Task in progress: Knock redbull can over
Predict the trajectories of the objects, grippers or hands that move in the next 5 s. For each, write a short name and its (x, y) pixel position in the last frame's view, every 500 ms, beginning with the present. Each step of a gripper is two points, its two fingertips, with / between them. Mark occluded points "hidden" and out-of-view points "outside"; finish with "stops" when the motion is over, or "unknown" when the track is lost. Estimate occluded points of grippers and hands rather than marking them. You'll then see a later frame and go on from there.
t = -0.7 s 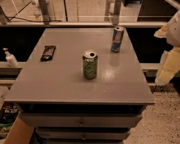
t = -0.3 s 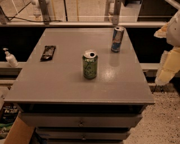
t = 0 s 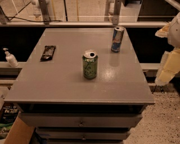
blue and silver Red Bull can: (118, 39) (118, 39) (118, 39) (118, 39) (118, 39) (118, 39) (118, 39) (118, 39) (118, 39) (110, 39) (95, 44)
robot gripper: (160, 84)/(157, 81) (150, 81)/(148, 78) (142, 76)/(140, 73) (135, 68)/(133, 66) (127, 61)/(125, 58) (126, 60)/(124, 58) (121, 57)/(120, 54) (116, 54)/(114, 51) (108, 52)/(107, 50) (98, 49)/(96, 46) (91, 46)/(89, 43)

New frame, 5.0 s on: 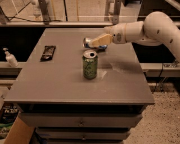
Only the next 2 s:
robot gripper: (91, 46)/(89, 43) (91, 46)/(90, 44) (97, 45)/(96, 43) (107, 44)/(106, 41) (117, 42)/(116, 40)

